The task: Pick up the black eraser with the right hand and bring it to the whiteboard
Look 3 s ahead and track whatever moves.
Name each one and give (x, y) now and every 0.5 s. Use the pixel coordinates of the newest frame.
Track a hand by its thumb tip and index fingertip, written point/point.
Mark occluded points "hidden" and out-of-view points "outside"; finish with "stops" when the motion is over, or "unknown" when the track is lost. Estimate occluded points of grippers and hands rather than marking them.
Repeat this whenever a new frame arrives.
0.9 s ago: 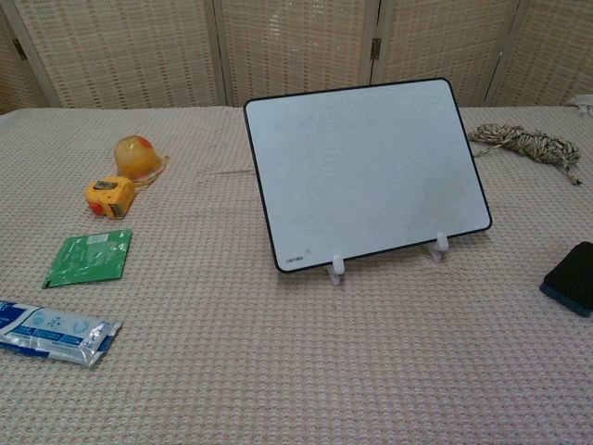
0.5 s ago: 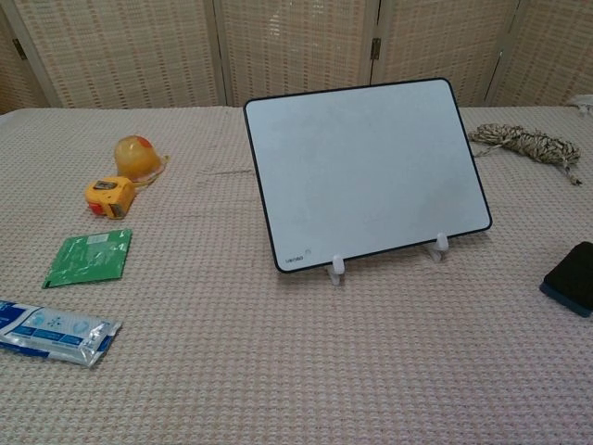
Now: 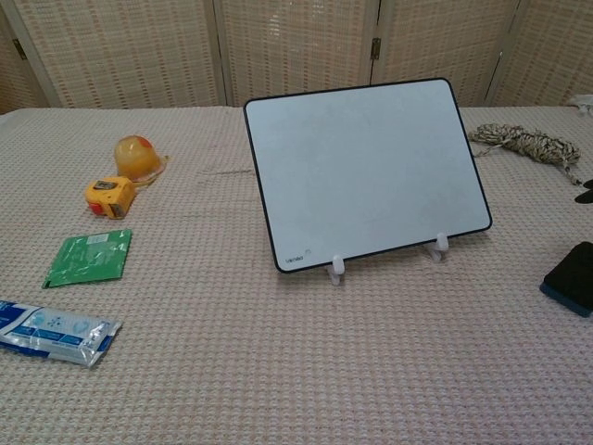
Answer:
black eraser with blue base: (576, 278) (576, 278) (577, 279) (580, 273) (531, 197) (443, 150) (414, 143)
right robot hand: (591, 261)/(576, 199) (591, 293)/(561, 235) (591, 302)/(564, 262) (591, 297)/(568, 256) (548, 221)/(522, 177) (454, 173)/(438, 129) (422, 165)/(408, 123)

